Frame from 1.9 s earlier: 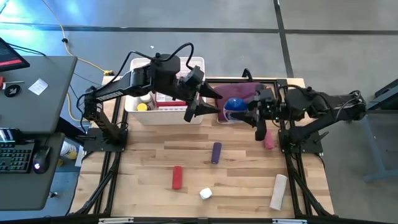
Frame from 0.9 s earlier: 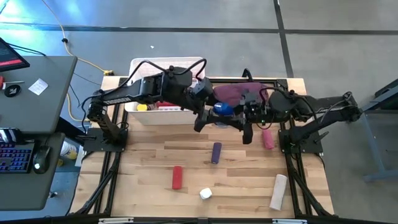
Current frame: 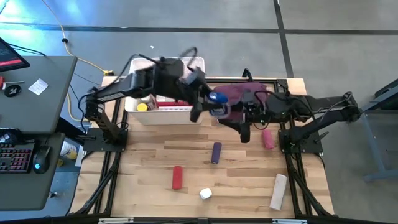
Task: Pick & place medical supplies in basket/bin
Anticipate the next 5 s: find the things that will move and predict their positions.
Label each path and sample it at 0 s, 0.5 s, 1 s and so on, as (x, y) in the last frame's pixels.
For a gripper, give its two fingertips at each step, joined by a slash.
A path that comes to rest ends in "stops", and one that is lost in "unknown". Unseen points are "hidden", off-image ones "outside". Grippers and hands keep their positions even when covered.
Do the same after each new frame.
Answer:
clear bottle with blue cap: (218, 104) (191, 85) (164, 68) (151, 78) (151, 83) hidden (146, 91) (146, 91) hidden (146, 91) (146, 91)
robot's left gripper: (222, 96)/(223, 105) (179, 68)/(183, 78) (166, 64)/(169, 72) (151, 74)/(156, 80) (150, 78)/(156, 85) (150, 81)/(156, 88) (149, 77)/(157, 84) (161, 73)/(166, 79) (166, 114)/(170, 118) (163, 153)/(170, 155) (168, 171)/(181, 175)
robot's right gripper: (219, 121)/(221, 110) (220, 120)/(223, 108) (220, 117)/(224, 106) (220, 115)/(225, 104) (220, 112)/(226, 101) (220, 112)/(226, 101) (221, 113)/(226, 103) (226, 121)/(231, 112) (223, 141)/(231, 139) (226, 150)/(234, 147) (231, 158)/(237, 153)

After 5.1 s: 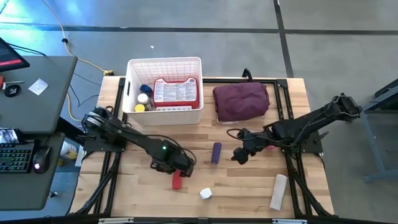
red bandage roll: (177, 177) (180, 179) (183, 142) (186, 105) (191, 95) (193, 99) (195, 103) stops
purple bandage roll: (216, 153) (216, 153) (216, 153) (216, 153) (216, 153) (216, 153) (216, 153) (216, 153) (214, 147) (211, 141) (208, 134)
robot's left gripper: (168, 172)/(183, 175) (175, 179)/(187, 182) (186, 170)/(190, 172) (191, 112)/(195, 114) (190, 89)/(194, 90) (189, 96)/(196, 97) (189, 94)/(200, 93) (183, 78)/(191, 80) (177, 108)/(184, 114) (168, 120)/(176, 126) (184, 116)/(191, 121)
robot's right gripper: (232, 159)/(238, 154) (238, 163)/(244, 157) (240, 160)/(246, 154) (236, 152)/(243, 148) (228, 138)/(235, 137) (227, 137)/(234, 136) (225, 134)/(232, 133) (215, 153)/(223, 152) (210, 157)/(219, 155) (211, 155)/(214, 154) (206, 139)/(206, 138)

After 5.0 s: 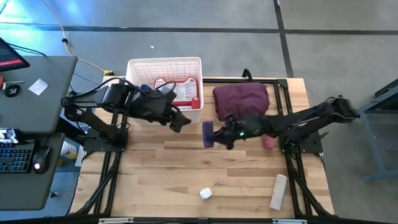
purple bandage roll: (208, 134) (216, 128) (217, 127) (213, 123) (195, 102) (180, 86) (182, 96) (185, 99) (186, 101) (178, 108) hidden
robot's left gripper: (184, 116)/(191, 121) (213, 118)/(222, 119) (220, 127)/(230, 128) (221, 122)/(225, 123) (209, 105)/(213, 106) (182, 82)/(187, 82) (182, 96)/(186, 95) (183, 99)/(189, 98) (184, 102)/(194, 100) (190, 84)/(199, 83) (202, 87)/(207, 92)
robot's right gripper: (206, 139)/(206, 138) (217, 131)/(216, 129) (217, 132)/(216, 130) (216, 132)/(216, 130) (216, 134)/(216, 129) (216, 130)/(218, 126) (217, 125)/(219, 122) (217, 124)/(220, 122) (220, 131)/(225, 130) (247, 134)/(255, 132) (260, 140)/(269, 138)

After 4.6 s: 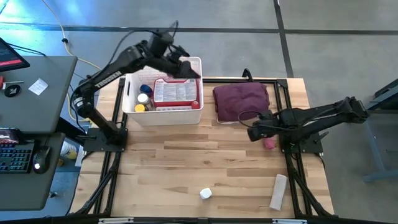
pink bandage roll: (268, 139) (268, 139) (268, 139) (268, 139) (268, 139) (268, 139) (269, 139) (267, 138) (260, 136) (242, 119) (228, 93)
robot's left gripper: (193, 79)/(201, 78) (203, 92)/(207, 98) (204, 113)/(204, 125) (201, 108)/(200, 122) (195, 103)/(194, 116) (192, 102)/(191, 116) (189, 105)/(188, 117) (188, 104)/(189, 116) (190, 100)/(192, 112) (189, 91)/(196, 101) (194, 83)/(202, 90)
robot's right gripper: (255, 134)/(264, 131) (260, 139)/(269, 137) (260, 139)/(269, 137) (254, 135)/(263, 133) (257, 134)/(265, 129) (260, 138)/(270, 132) (266, 142)/(278, 137) (265, 141)/(272, 137) (262, 140)/(266, 138) (239, 122)/(243, 122) (224, 89)/(226, 88)

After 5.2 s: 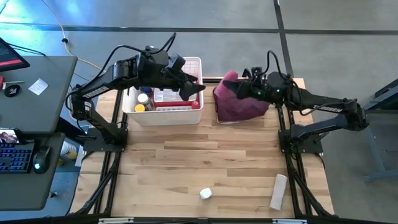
pink bandage roll: (226, 83) (225, 83) (225, 83) (225, 83) (224, 83) (215, 77) (193, 72) (184, 81) (188, 96) (187, 100) (185, 102)
robot's left gripper: (197, 78)/(205, 87) (210, 78)/(220, 87) (216, 79)/(226, 90) (219, 80)/(227, 89) (221, 84)/(225, 89) (213, 80)/(217, 84) (186, 71)/(190, 74) (175, 91)/(180, 94) (183, 103)/(186, 107) (182, 98)/(183, 103) (181, 97)/(183, 101)
robot's right gripper: (223, 82)/(224, 82) (221, 82)/(223, 81) (221, 82)/(222, 81) (221, 82)/(222, 81) (221, 83)/(222, 82) (221, 84)/(222, 82) (220, 87)/(222, 83) stops

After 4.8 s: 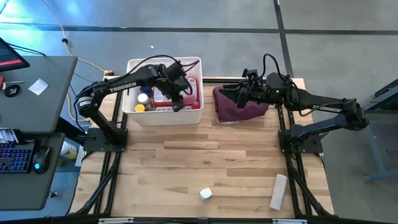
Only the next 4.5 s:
pink bandage roll: (185, 101) (186, 103) (185, 104) (182, 105) (182, 105) (180, 108) (180, 109) (180, 109) hidden (180, 109)
robot's left gripper: (181, 99)/(183, 103) (181, 104)/(185, 110) (181, 100)/(187, 110) (181, 91)/(187, 101) (180, 78)/(186, 88) (187, 101)/(190, 106) (184, 90)/(187, 95) (190, 79)/(192, 83) (187, 116)/(186, 122) (194, 134)/(195, 149)
robot's right gripper: (219, 90)/(222, 87) (219, 90)/(222, 87) (219, 92)/(222, 88) (228, 108)/(232, 105) (236, 125)/(241, 122) (237, 132)/(242, 129) (244, 140)/(250, 138) (259, 160)/(269, 158) (259, 183)/(269, 180) (265, 191)/(273, 184)

